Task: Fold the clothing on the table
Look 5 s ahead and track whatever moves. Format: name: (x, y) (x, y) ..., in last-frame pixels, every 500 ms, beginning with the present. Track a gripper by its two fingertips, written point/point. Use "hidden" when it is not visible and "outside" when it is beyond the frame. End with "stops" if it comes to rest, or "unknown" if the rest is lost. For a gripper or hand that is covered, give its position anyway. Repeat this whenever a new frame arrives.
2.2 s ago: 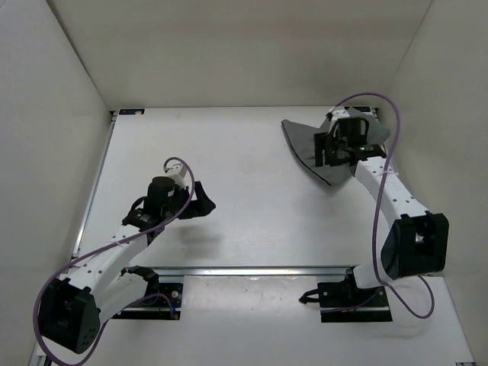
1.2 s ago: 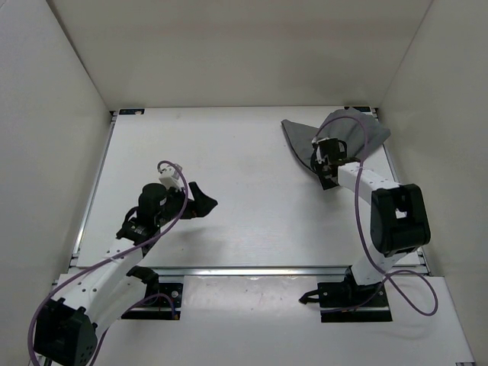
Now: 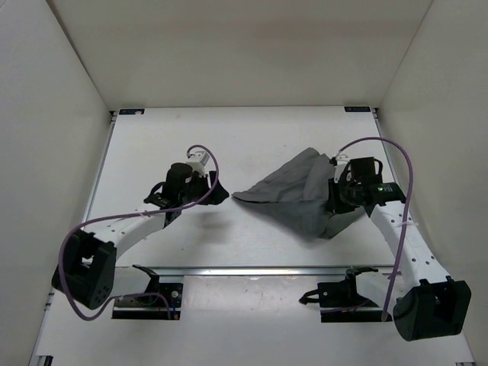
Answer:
grey pleated skirt: (303, 195) (308, 190) (313, 184) (317, 178) (317, 171) (316, 171) (309, 169) (289, 176) (258, 188) (263, 132) (264, 176)
robot's left gripper: (214, 192)/(229, 193) (221, 186)/(239, 194) (229, 186)/(245, 200) (239, 191)/(253, 211) (247, 183)/(259, 205) (254, 182)/(265, 204) (257, 188)/(257, 188) (239, 130)/(239, 130) (214, 126)/(214, 126) (218, 99)/(218, 99) (218, 182)/(218, 182)
robot's right gripper: (327, 208)/(327, 208) (332, 201)/(332, 201) (333, 181)/(333, 181) (329, 172)/(329, 172) (327, 168)/(327, 168) (324, 168)/(324, 168) (322, 168)/(322, 168) (326, 147)/(326, 147) (312, 130)/(312, 130) (312, 97)/(312, 97) (305, 200)/(305, 200)

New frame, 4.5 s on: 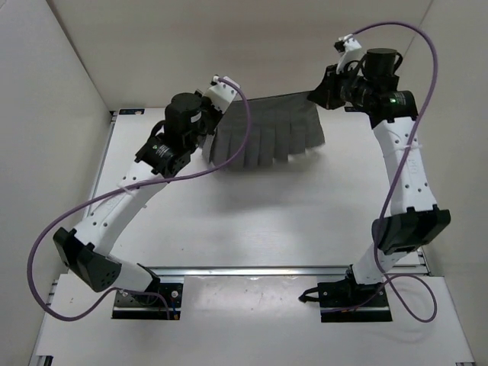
grey pleated skirt: (263, 130) (264, 175) (265, 210) (265, 213) (265, 208) (263, 205) (261, 205) (257, 198) (259, 187) (253, 181) (254, 177)
robot's left gripper: (218, 101)/(218, 101) (218, 176)/(218, 176) (198, 196)/(217, 207) (199, 212)/(217, 222) (211, 214)/(227, 224) (213, 225)/(228, 231) (214, 212)/(228, 216) (204, 177)/(220, 180) (216, 194)/(232, 206) (222, 200)/(237, 215) (224, 205)/(238, 216)
robot's right gripper: (310, 97)/(310, 97) (304, 193)/(304, 193) (315, 215)/(315, 215) (321, 210)/(321, 210) (306, 181)/(306, 181) (309, 187)/(309, 187) (311, 202)/(311, 202) (303, 223)/(303, 223) (307, 179)/(307, 179) (300, 175)/(300, 175) (298, 181)/(298, 181)

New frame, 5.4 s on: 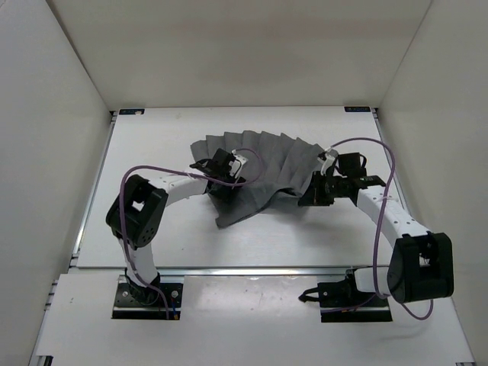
grey pleated skirt: (255, 172) (259, 175) (259, 175) (260, 176) (261, 177) (264, 189) (259, 202) (259, 187) (259, 180) stops
robot's left gripper: (215, 190)/(232, 201) (211, 199)/(226, 212) (206, 210)/(220, 222) (210, 220)/(218, 227) (215, 221)/(215, 221) (208, 218)/(210, 218) (211, 191)/(213, 191) (211, 169)/(222, 167) (215, 171)/(229, 169) (212, 170)/(225, 169) (222, 164)/(229, 164)
robot's right gripper: (299, 203)/(299, 203) (300, 208)/(300, 208) (304, 206)/(304, 206) (306, 205)/(306, 205) (305, 208)/(305, 208) (309, 224)/(309, 224) (317, 206)/(317, 206) (310, 158)/(310, 158) (301, 154)/(301, 154) (300, 160)/(300, 160) (298, 163)/(298, 163)

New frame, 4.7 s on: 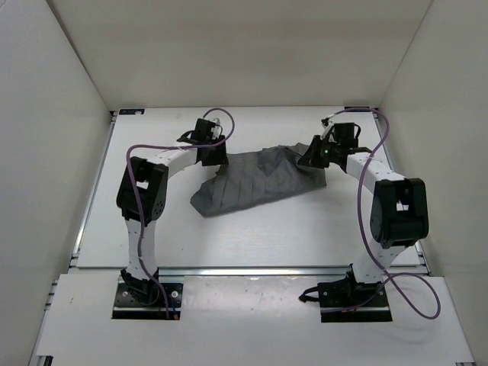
grey pleated skirt: (259, 178) (260, 178) (251, 200) (249, 201) (247, 202) (246, 203) (246, 202) (252, 198) (260, 186) (256, 185) (239, 188)
robot's left gripper: (216, 165)/(228, 163) (228, 164)/(229, 164) (219, 177)/(219, 177) (208, 182)/(209, 182) (195, 200)/(197, 200) (185, 192)/(198, 190) (193, 219)/(203, 217) (198, 215)/(208, 214) (213, 191)/(220, 190) (199, 189)/(210, 187) (200, 206)/(203, 206)
robot's right gripper: (298, 163)/(298, 163) (299, 165)/(299, 165) (294, 192)/(294, 192) (294, 199)/(294, 199) (281, 171)/(281, 171) (294, 161)/(303, 162) (306, 181)/(314, 183) (299, 183)/(308, 185) (307, 187)/(307, 187) (295, 167)/(295, 167) (249, 174)/(249, 174)

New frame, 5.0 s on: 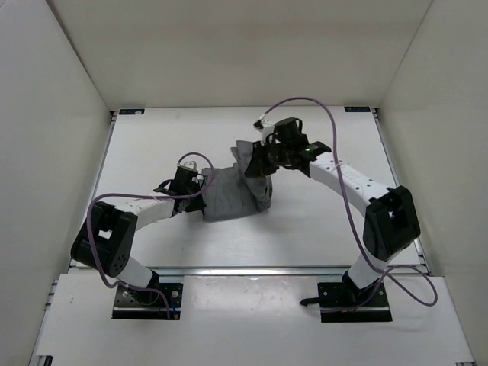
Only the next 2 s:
grey pleated skirt: (239, 188) (234, 190) (229, 193) (227, 194) (224, 190)
robot's left gripper: (201, 206)/(203, 205) (204, 205)/(205, 204) (199, 208)/(205, 207) (181, 180)/(192, 176) (182, 186)/(191, 183)
robot's right gripper: (245, 175)/(245, 175) (213, 199)/(213, 199) (207, 194)/(207, 194) (206, 201)/(212, 199) (226, 190)/(236, 183)

